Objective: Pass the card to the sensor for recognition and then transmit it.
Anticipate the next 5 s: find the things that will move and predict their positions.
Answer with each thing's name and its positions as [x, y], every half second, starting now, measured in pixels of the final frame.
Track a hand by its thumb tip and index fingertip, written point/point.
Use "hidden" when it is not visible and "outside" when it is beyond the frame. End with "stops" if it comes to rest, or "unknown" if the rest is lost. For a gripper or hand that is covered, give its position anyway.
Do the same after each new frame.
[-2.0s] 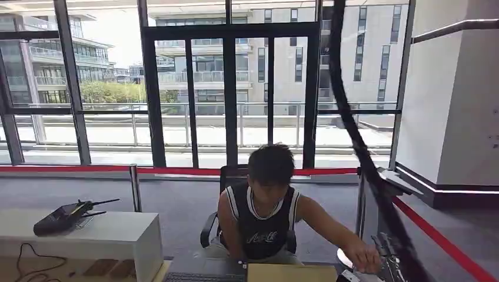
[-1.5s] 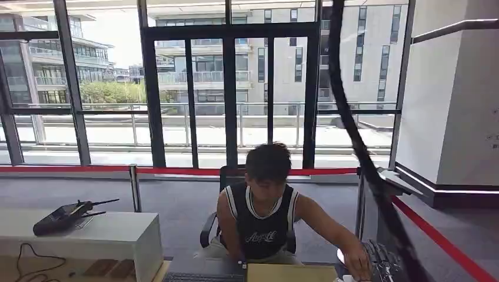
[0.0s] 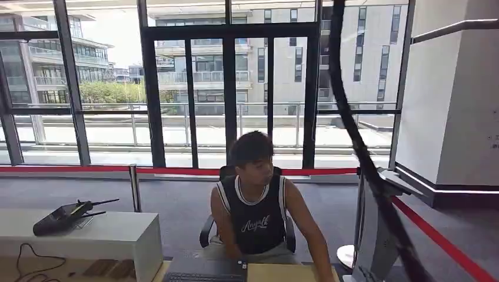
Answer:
small brown card: hidden hidden hidden hidden hidden hidden hidden hidden [310, 252] [285, 253] [282, 260]
black robot hand: outside outside outside outside outside outside outside outside [306, 261]/[313, 217] [284, 256]/[286, 224] [273, 280]/[275, 232]
human hand on the right: outside outside outside outside outside outside outside outside [297, 247]/[310, 245] [278, 248]/[288, 248] [280, 254]/[288, 256]

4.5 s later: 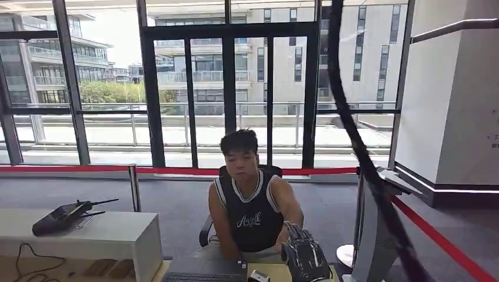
black robot hand: [284, 256]/[286, 224] [273, 280]/[275, 232] [290, 281]/[292, 259] outside outside outside outside outside outside outside outside
human hand on the right: [278, 248]/[288, 248] [280, 254]/[288, 256] [319, 277]/[327, 281] outside outside outside outside outside outside outside outside

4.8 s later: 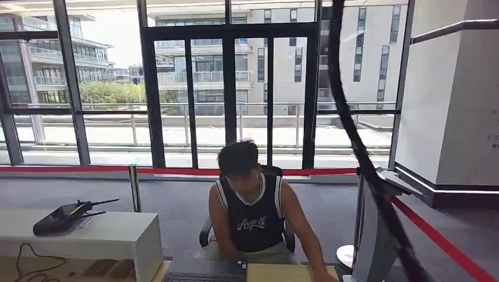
small brown card: hidden hidden hidden hidden [298, 264] [284, 266] [274, 268] [271, 275] hidden hidden hidden
black robot hand: outside outside outside [329, 277]/[333, 254] [300, 258]/[308, 220] [281, 252]/[287, 219] [274, 258]/[278, 229] [274, 270]/[277, 234] [274, 270]/[287, 225] outside outside
human hand on the right: outside outside outside [283, 251]/[292, 266] [280, 253]/[291, 266] [277, 250]/[286, 263] [275, 256]/[283, 265] [276, 263]/[284, 270] outside outside outside

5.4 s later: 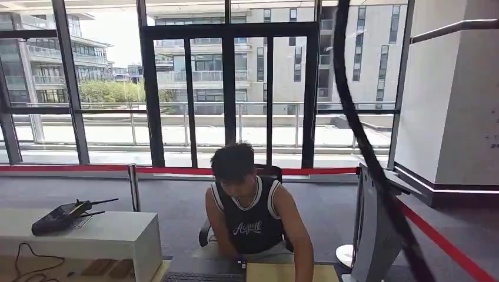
human hand on the left: outside outside [257, 240]/[256, 247] [260, 263]/[253, 276] outside outside outside [312, 263]/[320, 263] [257, 240]/[258, 243] [222, 230]/[217, 234] [226, 248]/[220, 255]

